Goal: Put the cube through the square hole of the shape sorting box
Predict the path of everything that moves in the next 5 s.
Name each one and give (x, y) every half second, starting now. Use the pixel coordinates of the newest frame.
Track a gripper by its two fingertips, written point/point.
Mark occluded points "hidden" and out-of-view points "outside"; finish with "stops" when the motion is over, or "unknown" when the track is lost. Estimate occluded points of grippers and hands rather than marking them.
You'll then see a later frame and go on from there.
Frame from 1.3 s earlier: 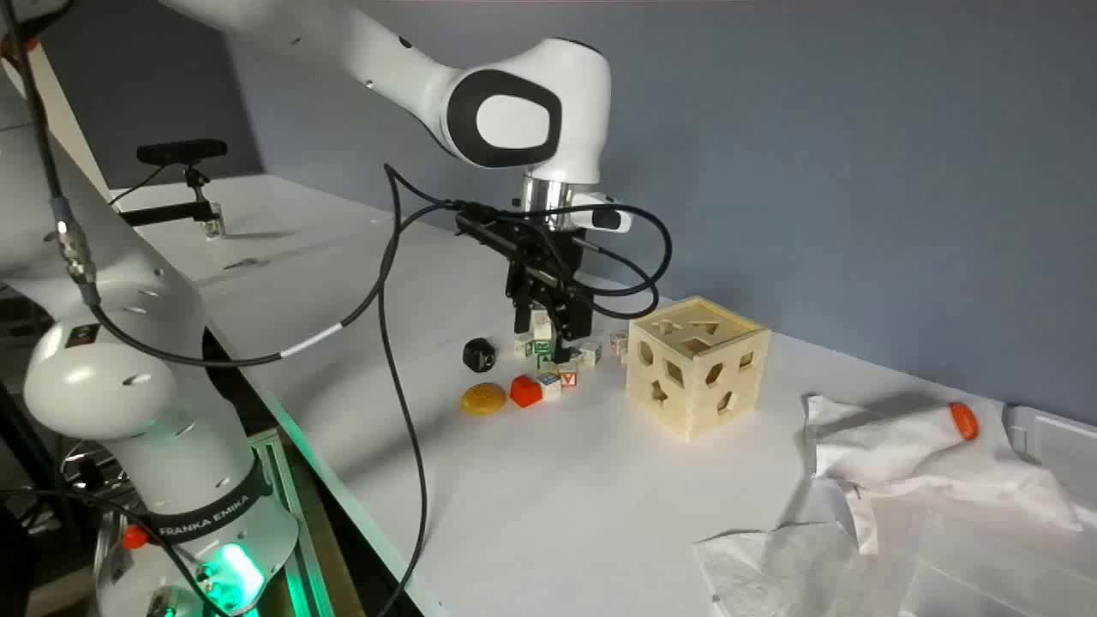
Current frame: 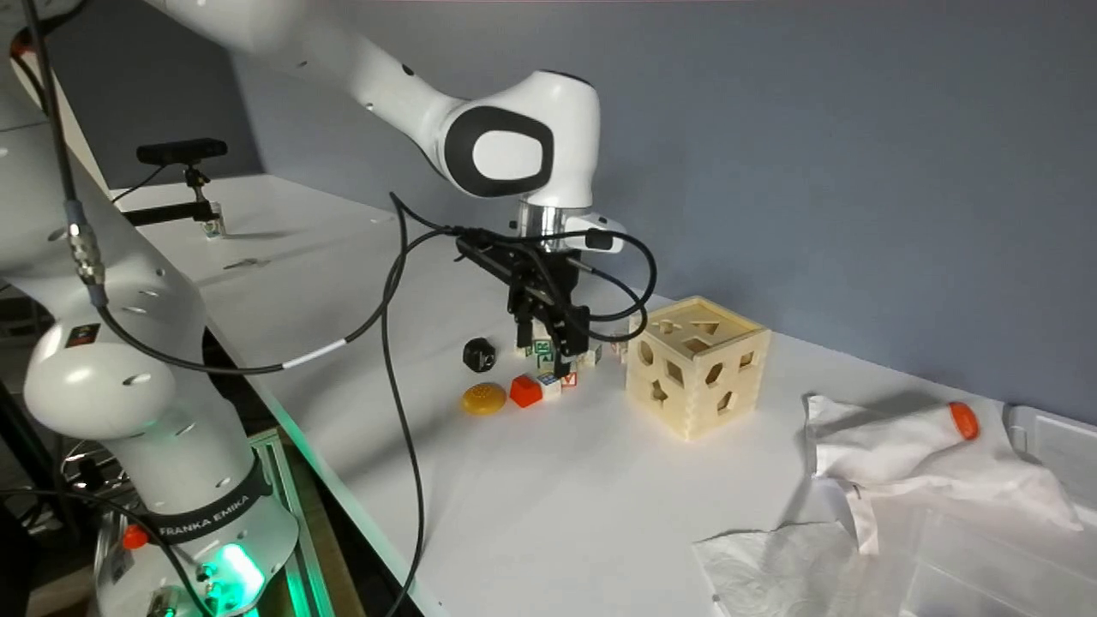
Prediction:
small white letter cube: (550, 387) (550, 387) (550, 387) (550, 387) (552, 390) (556, 394) (576, 375) (620, 318) (654, 314) (678, 321) (690, 327)
gripper: (561, 375)/(526, 348) (544, 398)/(512, 368) (551, 400)/(518, 374) (563, 398)/(530, 373) (565, 402)/(543, 385) (568, 402)/(551, 388) (580, 384)/(569, 376) (625, 317)/(614, 308) (659, 317)/(648, 309) (684, 326)/(670, 319) (699, 336)/(683, 329)

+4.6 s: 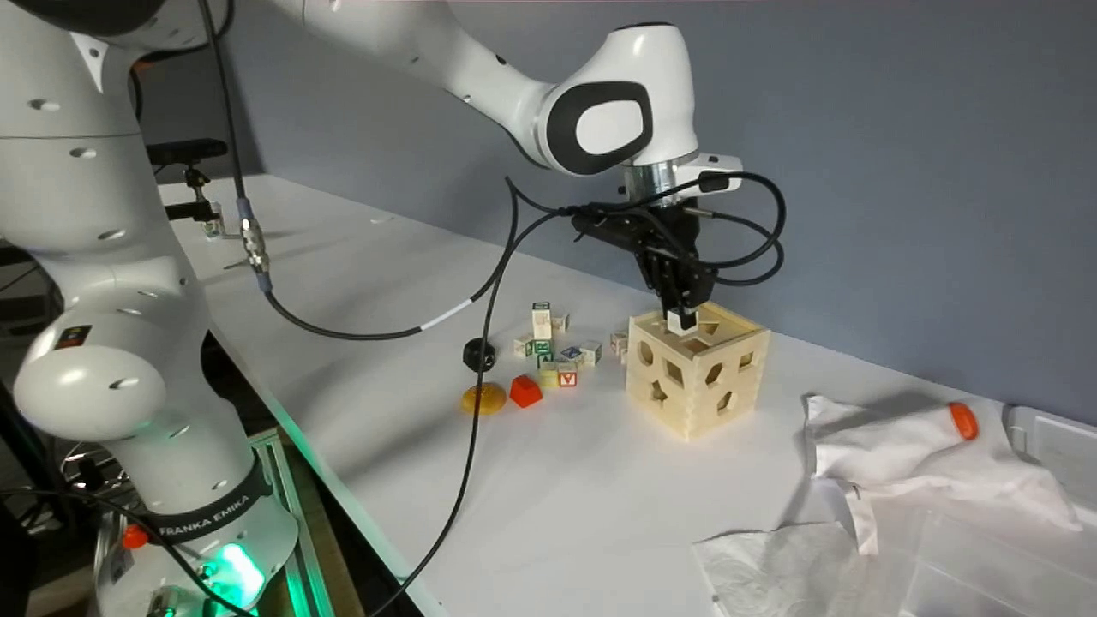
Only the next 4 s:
small white letter cube: (682, 322) (692, 328) (701, 333) (693, 336) (689, 339) hidden hidden hidden hidden
gripper: (688, 326)/(673, 319) (702, 337)/(686, 330) (711, 339)/(693, 332) (702, 342)/(685, 334) (698, 347)/(681, 338) (708, 349)/(674, 332) (673, 328)/(629, 304) (560, 282)/(517, 259) (516, 271)/(473, 248)

